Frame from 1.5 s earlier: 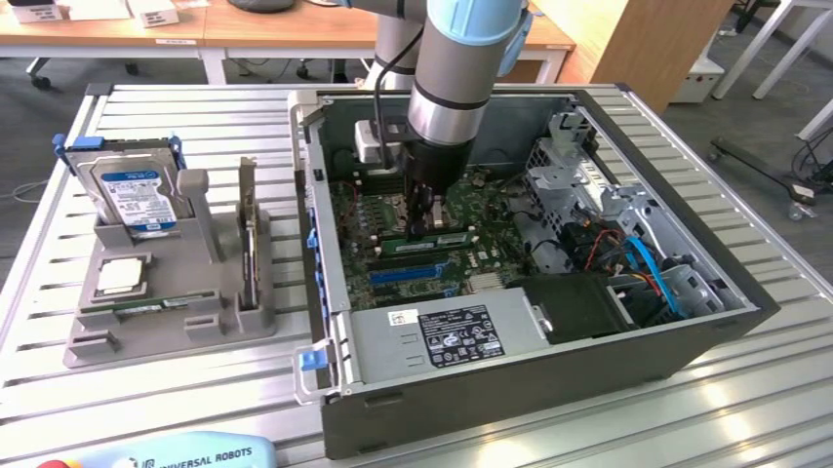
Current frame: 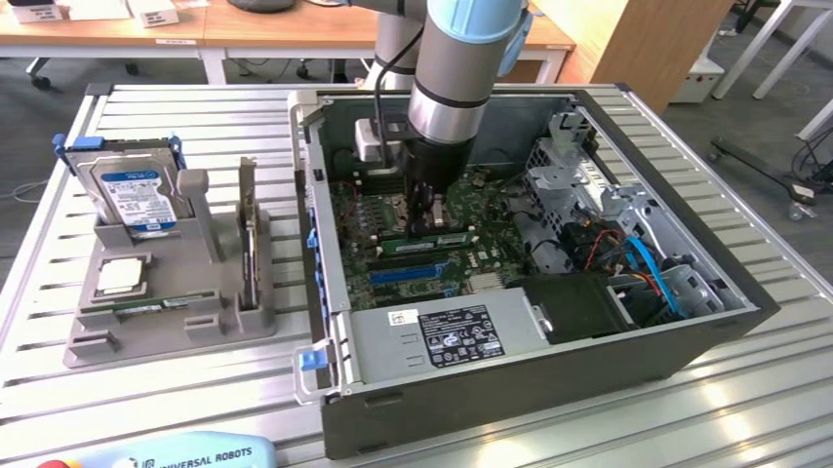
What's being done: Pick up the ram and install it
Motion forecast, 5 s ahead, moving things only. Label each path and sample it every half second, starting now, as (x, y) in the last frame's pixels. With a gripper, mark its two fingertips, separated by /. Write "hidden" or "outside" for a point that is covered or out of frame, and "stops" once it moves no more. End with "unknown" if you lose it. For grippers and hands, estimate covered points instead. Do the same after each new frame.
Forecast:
gripper: (413, 238)/(413, 238) (413, 232)/(414, 233) (415, 226)/(415, 227) (416, 221)/(416, 221) (417, 216)/(417, 216) (418, 211)/(418, 211) (419, 205)/(419, 205) (420, 199)/(420, 199) (421, 196)/(421, 197) (421, 196)/(421, 197) (428, 196)/(428, 196)

